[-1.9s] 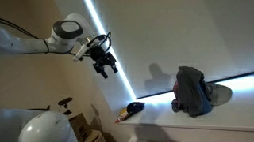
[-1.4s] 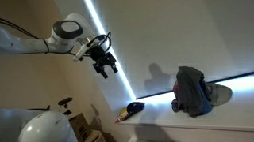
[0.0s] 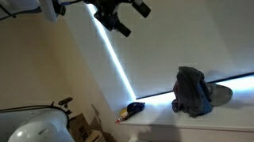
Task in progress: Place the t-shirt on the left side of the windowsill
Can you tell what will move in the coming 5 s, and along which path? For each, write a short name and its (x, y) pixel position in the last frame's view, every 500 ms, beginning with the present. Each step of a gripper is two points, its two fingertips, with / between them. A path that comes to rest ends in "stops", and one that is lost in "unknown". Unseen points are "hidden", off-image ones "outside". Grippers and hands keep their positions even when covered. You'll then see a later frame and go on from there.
gripper: (149, 14)/(131, 34) (147, 16)/(129, 35) (131, 40)/(120, 53) (135, 47)/(122, 60) (163, 36)/(150, 47) (173, 38)/(159, 46) (166, 43)/(152, 51) (176, 60)/(161, 64) (180, 63)/(165, 67) (188, 59)/(173, 64) (187, 60)/(173, 65)

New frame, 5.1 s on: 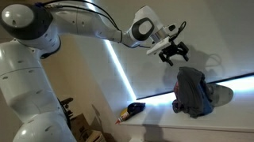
gripper: (187, 60)/(173, 65) (186, 64)/(171, 68) (187, 55)/(174, 61) (187, 57)/(173, 63) (188, 61)/(174, 66) (186, 64)/(172, 69) (185, 59)/(172, 65) (172, 48)/(160, 54) (173, 52)/(161, 57) (196, 81)/(180, 82) (198, 77)/(182, 79)

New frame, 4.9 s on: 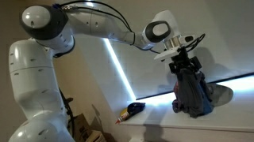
dark grey t-shirt: (191, 92) (191, 92) (191, 92) (191, 92) (191, 92) (191, 92) (191, 92) (191, 92) (189, 86) (185, 77) (177, 69)
gripper: (198, 80)/(181, 81) (193, 76)/(178, 77) (193, 71)/(177, 76) (191, 70)/(176, 77) (189, 69)/(175, 76) (189, 70)/(175, 77) (190, 72)/(179, 77) (187, 75)/(183, 77) (180, 67)/(179, 68) (164, 42)/(164, 42) (156, 31)/(155, 31)

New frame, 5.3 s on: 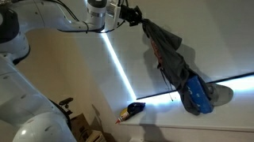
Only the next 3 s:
dark grey t-shirt: (172, 64) (150, 54) (140, 64) (143, 70) (144, 74) (148, 80) (155, 92)
gripper: (147, 22)/(146, 22) (125, 14)/(125, 15) (123, 27)/(123, 28) (128, 38)/(128, 39) (132, 47)/(131, 48) (132, 48)/(131, 48) (135, 52)/(131, 54)

